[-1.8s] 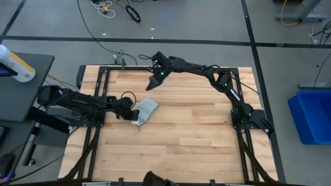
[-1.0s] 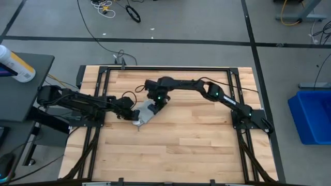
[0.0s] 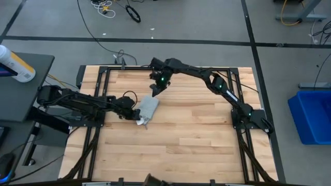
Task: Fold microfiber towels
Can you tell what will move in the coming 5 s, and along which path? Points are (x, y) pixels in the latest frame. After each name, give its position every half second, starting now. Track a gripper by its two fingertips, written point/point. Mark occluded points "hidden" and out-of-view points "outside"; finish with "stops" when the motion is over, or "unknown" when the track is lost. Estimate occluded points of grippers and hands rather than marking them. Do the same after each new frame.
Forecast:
robot's left gripper: (140, 120)/(140, 120) (141, 120)/(141, 120) (140, 122)/(140, 122) (141, 125)/(142, 125) (146, 128)/(147, 128) (146, 135)/(147, 135) (146, 129)/(146, 128) (141, 118)/(141, 117) stops
robot's right gripper: (153, 96)/(157, 94) (154, 87)/(157, 88) (150, 85)/(153, 86) (146, 90)/(148, 91) (141, 84)/(140, 85) (152, 96)/(154, 92) (151, 98)/(153, 92) (159, 106)/(162, 102) (162, 106)/(165, 101) (150, 101)/(153, 95) (151, 107)/(154, 103)

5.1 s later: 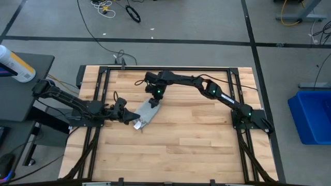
gray microfiber towel: (146, 113) (147, 112) (148, 111) (148, 111) (148, 111) (147, 111) (146, 110) (147, 107) stops
robot's left gripper: (140, 116)/(140, 116) (140, 117)/(140, 117) (140, 117)/(140, 117) (140, 118)/(140, 118) (140, 118)/(140, 118) (140, 119)/(140, 118) (140, 118)/(140, 118) (142, 119)/(142, 119) (146, 118)/(146, 118) (142, 114)/(142, 114) (143, 114)/(143, 114)
robot's right gripper: (152, 108)/(155, 104) (152, 105)/(155, 100) (153, 102)/(156, 97) (160, 106)/(163, 101) (157, 106)/(161, 102) (157, 106)/(159, 104) (157, 101)/(157, 101) (156, 101)/(156, 101) (156, 98)/(156, 98) (156, 99)/(156, 99) (149, 106)/(149, 105)

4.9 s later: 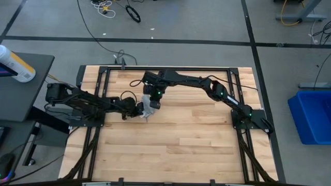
gray microfiber towel: (147, 105) (147, 107) (147, 107) (146, 107) (147, 107) (145, 111) (141, 118) (140, 120) (140, 120) (140, 120) (143, 117)
robot's left gripper: (142, 114)/(142, 114) (143, 114)/(143, 114) (143, 114)/(143, 114) (144, 114)/(144, 114) (139, 112)/(139, 112) (133, 111)/(133, 111) (133, 115)/(133, 115) (127, 122)/(128, 122) (130, 126)/(130, 126) stops
robot's right gripper: (151, 105)/(151, 105) (148, 107)/(148, 107) (147, 109)/(148, 106) (146, 112)/(146, 106) (141, 113)/(141, 109) (156, 92)/(156, 92) (151, 101)/(152, 101) (151, 107)/(156, 104) (152, 116)/(157, 113) (154, 123)/(159, 121) (147, 121)/(150, 120)

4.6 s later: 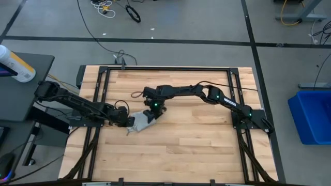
gray microfiber towel: (140, 120) (144, 116) (147, 112) (149, 110) (148, 108) (147, 109) (145, 110) (143, 109) (142, 109) stops
robot's left gripper: (130, 127)/(130, 127) (130, 127)/(130, 127) (133, 127)/(133, 127) (139, 118)/(139, 118) (141, 118)/(141, 118) (141, 119)/(141, 119) (138, 119)/(139, 119) (132, 120)/(132, 120) (131, 118)/(131, 118) (131, 112)/(131, 112) (129, 106)/(129, 106)
robot's right gripper: (150, 123)/(155, 120) (149, 120)/(150, 119) (159, 108)/(159, 108) (160, 112)/(160, 112) (153, 111)/(154, 110) (145, 116)/(145, 115) (142, 115)/(145, 112) (135, 115)/(138, 111) (132, 108)/(134, 105) (134, 111)/(135, 110) (127, 101)/(129, 98)

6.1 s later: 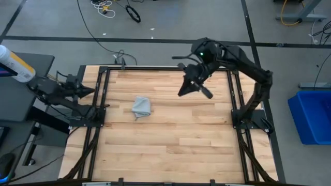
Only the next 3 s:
robot's left gripper: (95, 89)/(95, 89) (98, 95)/(98, 95) (99, 82)/(100, 83) (101, 86)/(101, 87) stops
robot's right gripper: (178, 98)/(177, 97) (198, 99)/(197, 98) (212, 110)/(210, 106) (219, 103)/(215, 97) (246, 101)/(240, 93) (249, 100)/(245, 94) (248, 99)/(246, 95)

